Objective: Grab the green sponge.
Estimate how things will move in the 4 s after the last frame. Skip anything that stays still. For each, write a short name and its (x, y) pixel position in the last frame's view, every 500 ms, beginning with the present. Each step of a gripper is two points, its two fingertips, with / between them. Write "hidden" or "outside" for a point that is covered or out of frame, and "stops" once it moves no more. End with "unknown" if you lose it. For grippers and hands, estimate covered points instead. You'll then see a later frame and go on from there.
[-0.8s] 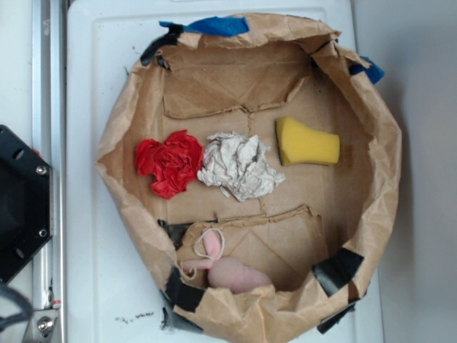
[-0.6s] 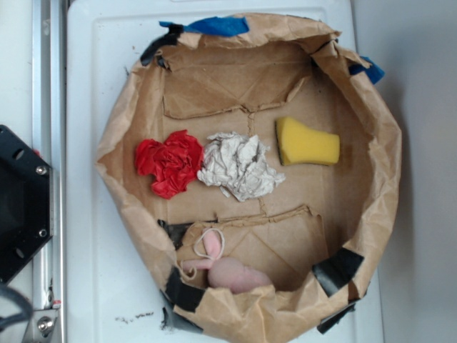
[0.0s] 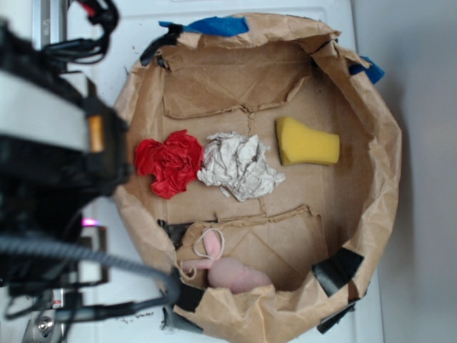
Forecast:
yellow and green sponge: (306, 143) (306, 143) (306, 143) (306, 143) (306, 143) (306, 143) (306, 143) (306, 143) (294, 144)
robot's right gripper: (92, 139)/(96, 251) (193, 127)/(194, 223) (237, 141)/(238, 223) (241, 140)/(242, 223) (299, 142)/(304, 210) (318, 134)/(323, 197) (317, 143)/(319, 181) (315, 149)/(316, 171) (303, 155)/(304, 173)

